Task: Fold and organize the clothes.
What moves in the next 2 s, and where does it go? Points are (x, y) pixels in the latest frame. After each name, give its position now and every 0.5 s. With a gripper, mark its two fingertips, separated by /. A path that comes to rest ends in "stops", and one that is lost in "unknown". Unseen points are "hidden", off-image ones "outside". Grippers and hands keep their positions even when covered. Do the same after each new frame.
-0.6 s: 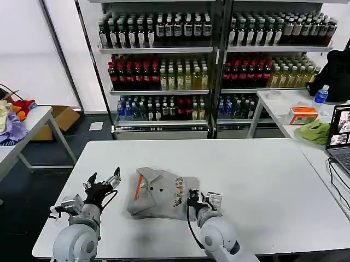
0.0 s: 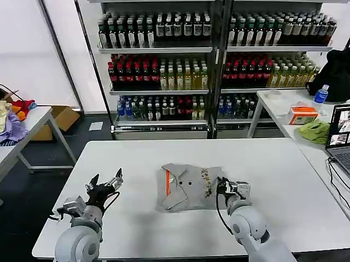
robot's right gripper: (211, 176)/(229, 176) (220, 172)/(239, 171) (259, 160)/(282, 157) (269, 162)/(292, 160) (270, 167)/(294, 165)

